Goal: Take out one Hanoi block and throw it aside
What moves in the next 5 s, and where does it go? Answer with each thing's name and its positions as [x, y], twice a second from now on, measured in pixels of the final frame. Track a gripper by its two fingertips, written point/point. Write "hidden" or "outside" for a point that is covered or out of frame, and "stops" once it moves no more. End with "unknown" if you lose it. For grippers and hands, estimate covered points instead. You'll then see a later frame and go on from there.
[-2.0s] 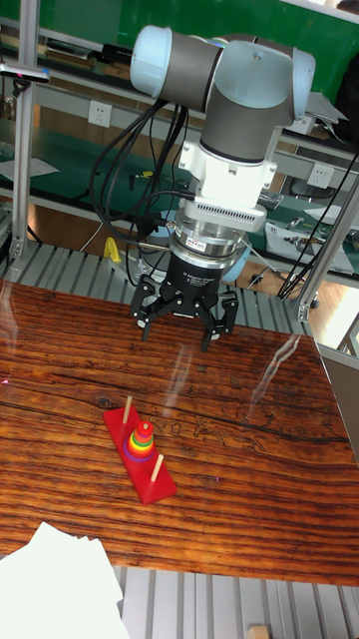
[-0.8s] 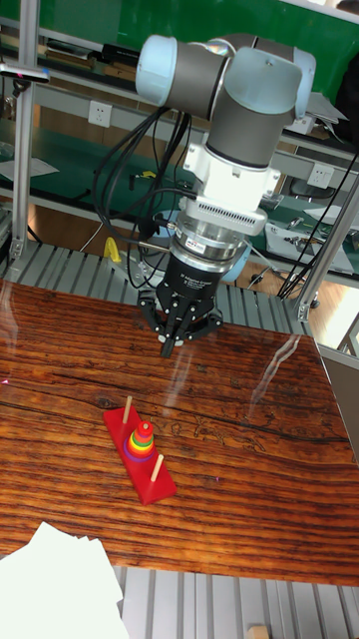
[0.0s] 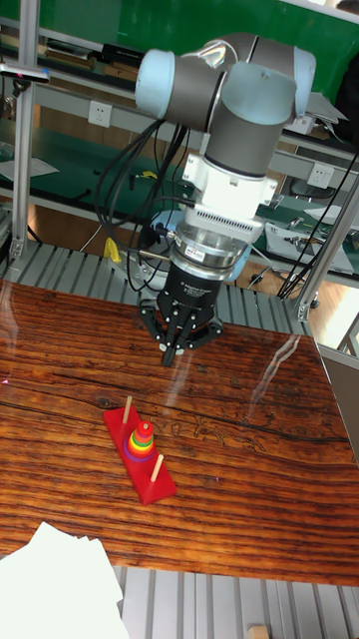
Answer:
black two-finger gripper: [164, 366]/[169, 367] [162, 366]/[166, 367] [159, 372]/[164, 373] [156, 385]/[161, 387] [156, 407]/[160, 407] [149, 429]/[166, 429] [129, 425]/[175, 425] [126, 425]/[174, 426] [130, 428]/[171, 429] [133, 431]/[168, 432] [133, 432]/[164, 434]

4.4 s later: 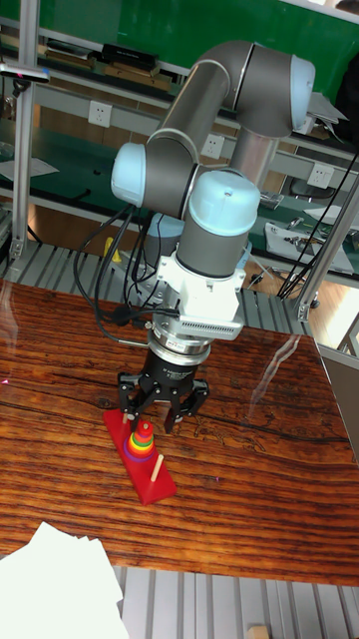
black two-finger gripper: [134, 431]/[168, 432] [133, 432]/[165, 434] [133, 433]/[161, 435] [133, 434]/[159, 437] [134, 433]/[157, 436] [135, 432]/[156, 435] [136, 432]/[156, 434] [136, 431]/[156, 434] [136, 431]/[155, 434] [137, 430]/[156, 433] [140, 426]/[159, 429]

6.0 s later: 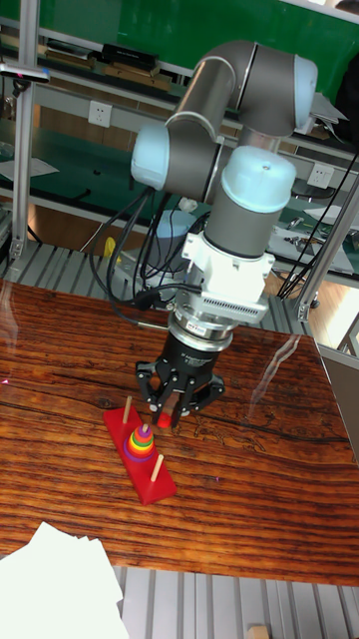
small red ring: [164, 421] [137, 435] [110, 450] [102, 449] [92, 448] [88, 447] [89, 446] [89, 448] stops
black two-finger gripper: [154, 424]/[174, 427] [127, 439]/[147, 441] [100, 454]/[120, 455] [92, 454]/[112, 454] [82, 453]/[102, 453] [79, 452]/[98, 451] [80, 451]/[99, 449] [80, 449]/[103, 447] [81, 448]/[106, 445] [89, 441]/[107, 439] [99, 432]/[107, 432]

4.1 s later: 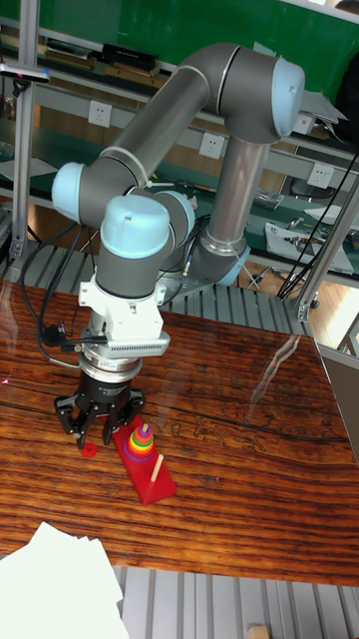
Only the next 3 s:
black two-finger gripper: [81, 448]/[107, 444] [91, 439]/[107, 437] [101, 430]/[108, 430] [134, 419]/[138, 420] [157, 412]/[161, 413] [175, 405]/[180, 406] [194, 398]/[199, 399]

